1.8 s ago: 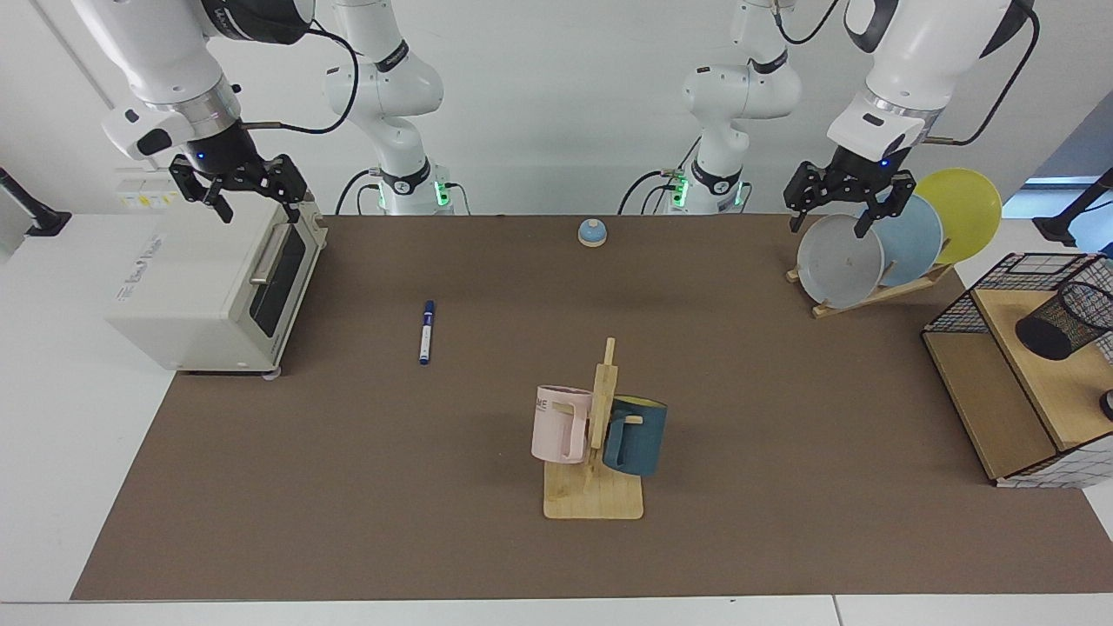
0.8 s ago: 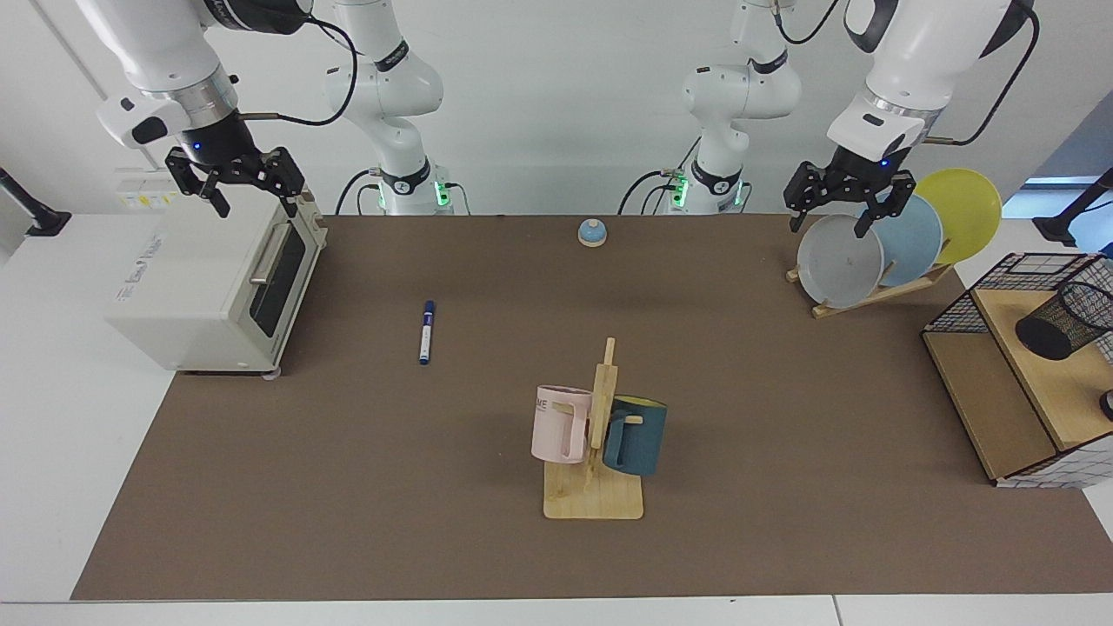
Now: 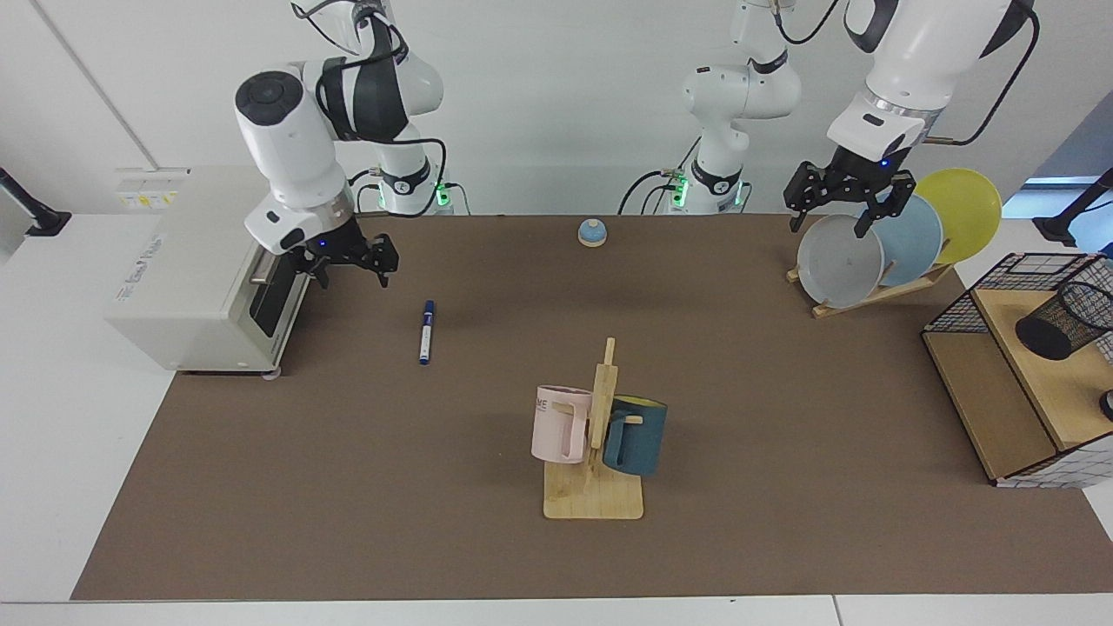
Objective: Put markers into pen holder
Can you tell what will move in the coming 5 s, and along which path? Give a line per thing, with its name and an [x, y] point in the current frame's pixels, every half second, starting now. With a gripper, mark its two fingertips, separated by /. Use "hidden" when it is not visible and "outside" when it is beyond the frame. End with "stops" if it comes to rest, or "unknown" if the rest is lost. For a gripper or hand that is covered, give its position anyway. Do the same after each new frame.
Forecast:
blue and white marker: [426, 332] [426, 332] [426, 332] [426, 332] [428, 333] [430, 335] [430, 337] [426, 317] [456, 271] [528, 238] [583, 221]
robot's left gripper: [795, 228]/[855, 233] [795, 228]/[855, 233] [796, 227]/[856, 232] [796, 227]/[857, 232] [796, 227]/[857, 232] [796, 227]/[857, 232] [796, 227]/[857, 232] [767, 217]/[828, 228] [691, 197]/[744, 226] [661, 168]/[697, 211] [638, 168]/[671, 208]
robot's right gripper: [331, 288]/[386, 287] [374, 332]/[423, 331] [399, 350]/[445, 351] [403, 350]/[444, 352] [416, 351]/[438, 353] [422, 354]/[430, 356] [415, 354]/[423, 357] [404, 322]/[412, 326] [439, 280]/[447, 284] [520, 253]/[527, 257] [561, 239]/[567, 243]

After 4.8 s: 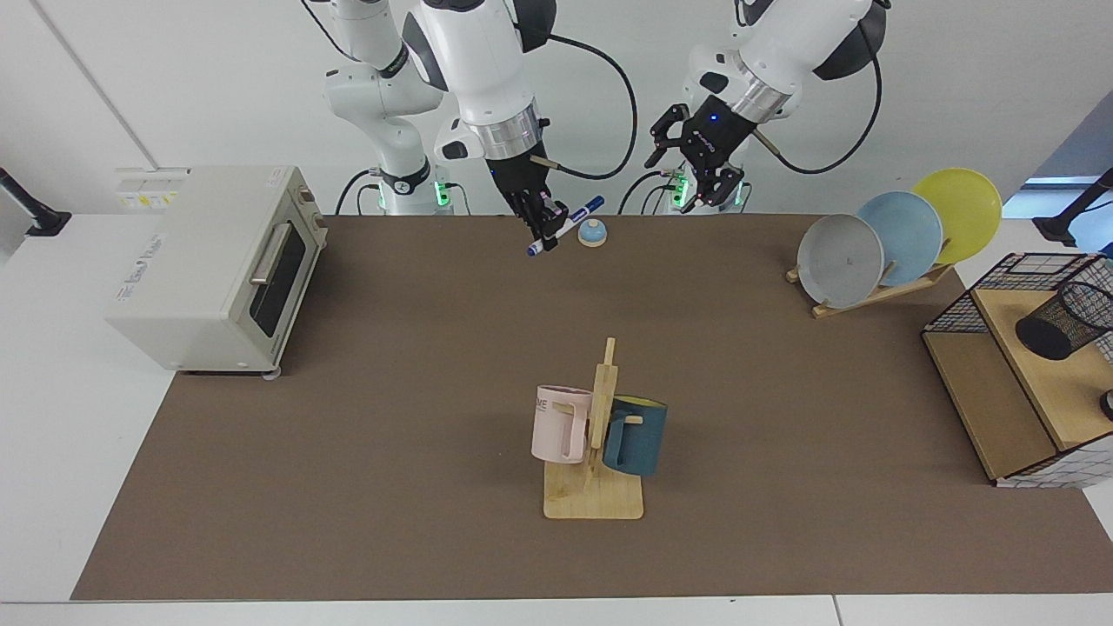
blue and white marker: [565, 226] [607, 214] [612, 214] [612, 212] [612, 212] [611, 209] [698, 227] [804, 231] [999, 235] [1100, 226] [1108, 250]
robot's left gripper: [651, 168]/[684, 210] [628, 170]/[660, 210] [627, 179]/[649, 208] [635, 194]/[642, 202] [636, 194]/[642, 202] [635, 192]/[641, 201] [716, 203]/[723, 210] [878, 200]/[887, 206] [1050, 196]/[1060, 202] outside outside
robot's right gripper: [543, 244]/[550, 249] [586, 232]/[592, 236] [589, 232]/[596, 236] [591, 232]/[597, 236] [591, 232]/[598, 236] [580, 220]/[610, 239] [547, 224]/[586, 246] [399, 244]/[452, 254] [291, 265]/[352, 265] [288, 234]/[346, 235] [278, 230]/[336, 231]

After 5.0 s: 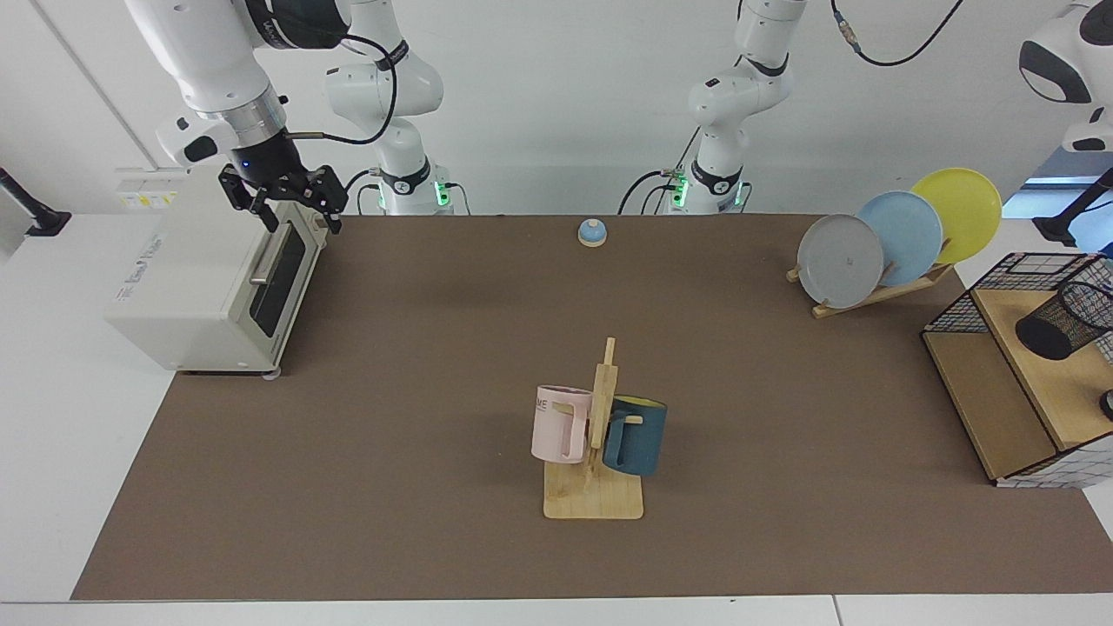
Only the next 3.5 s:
blue and white marker: [1108, 250] [1106, 276] [1102, 286] [1079, 304] stops
robot's left gripper: outside outside outside outside [1020, 248]/[1065, 288] [890, 264]/[945, 295] [818, 273]/[880, 290] [803, 257]/[868, 261]

